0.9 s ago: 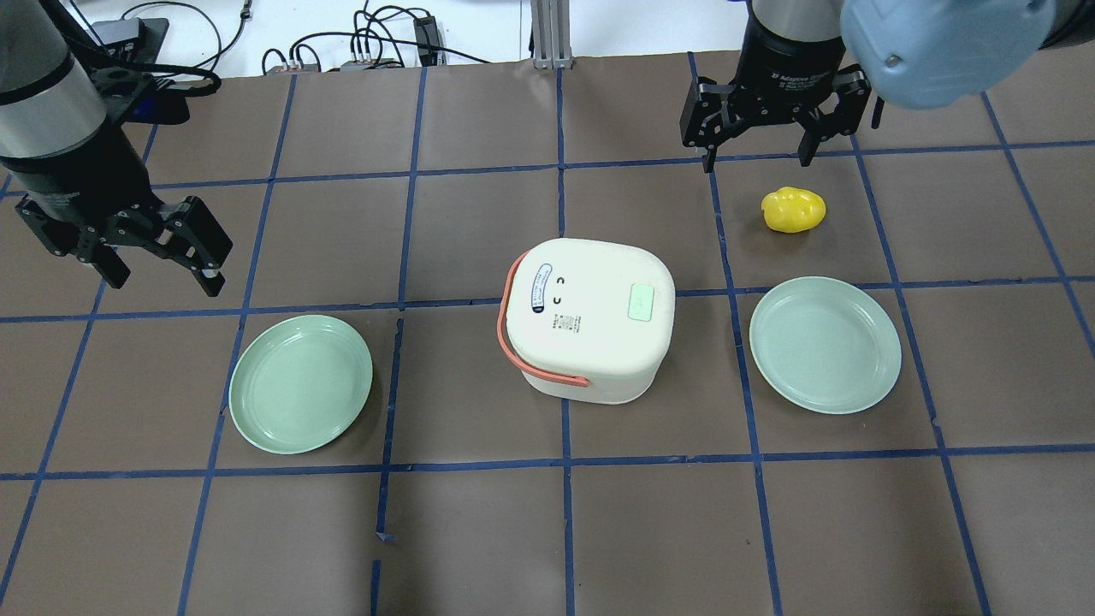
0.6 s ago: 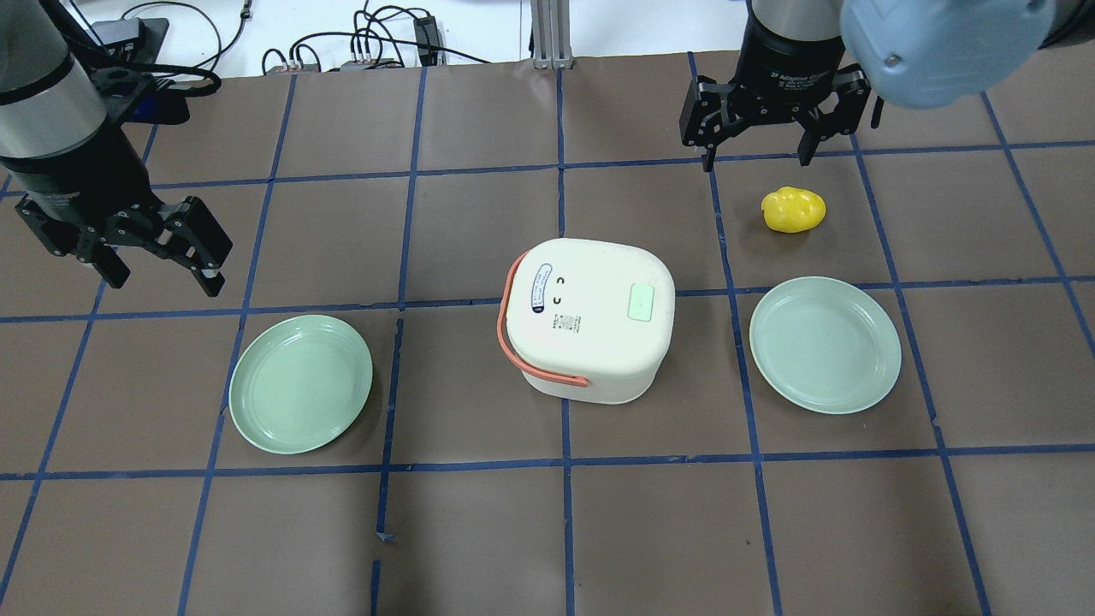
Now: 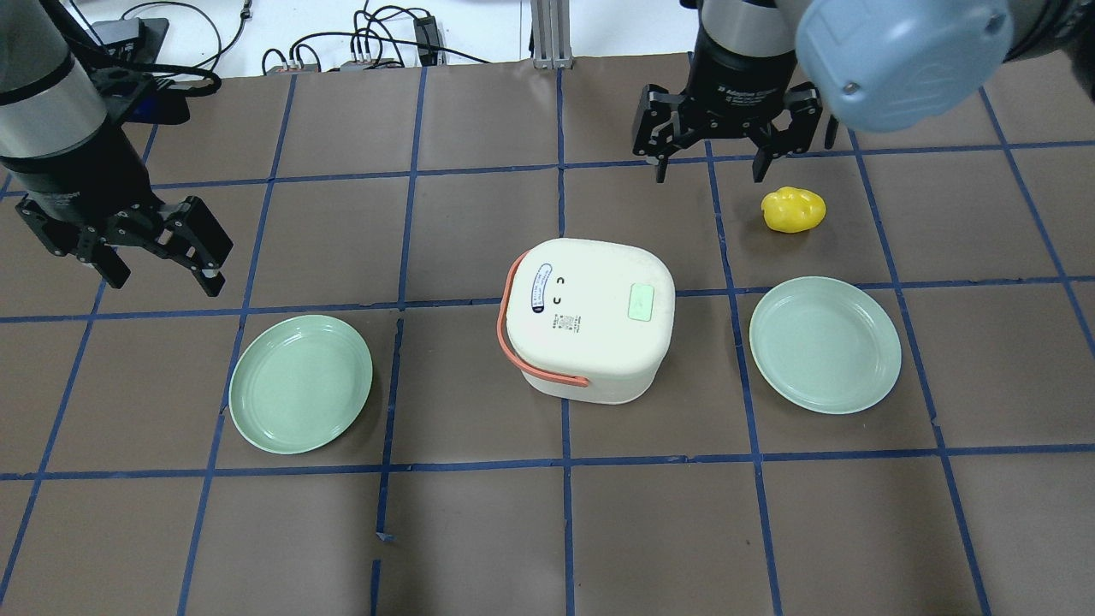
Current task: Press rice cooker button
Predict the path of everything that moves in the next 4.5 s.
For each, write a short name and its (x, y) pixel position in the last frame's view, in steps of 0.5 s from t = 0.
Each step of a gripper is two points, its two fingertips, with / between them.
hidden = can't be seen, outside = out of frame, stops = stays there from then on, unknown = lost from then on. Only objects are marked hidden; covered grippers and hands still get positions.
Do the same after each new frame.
white rice cooker lid: (592, 308) (592, 308) (592, 308) (592, 308) (592, 308) (593, 308) (594, 305) (586, 292) (542, 266) (517, 252)
right gripper: (660, 180)/(758, 180) (654, 226)/(720, 226) (647, 272)/(681, 272) (642, 312)/(648, 312) (639, 309)/(646, 309) (638, 307)/(645, 307) (638, 301)/(649, 302) (634, 260)/(664, 264) (640, 188)/(712, 195) (643, 147)/(739, 156)

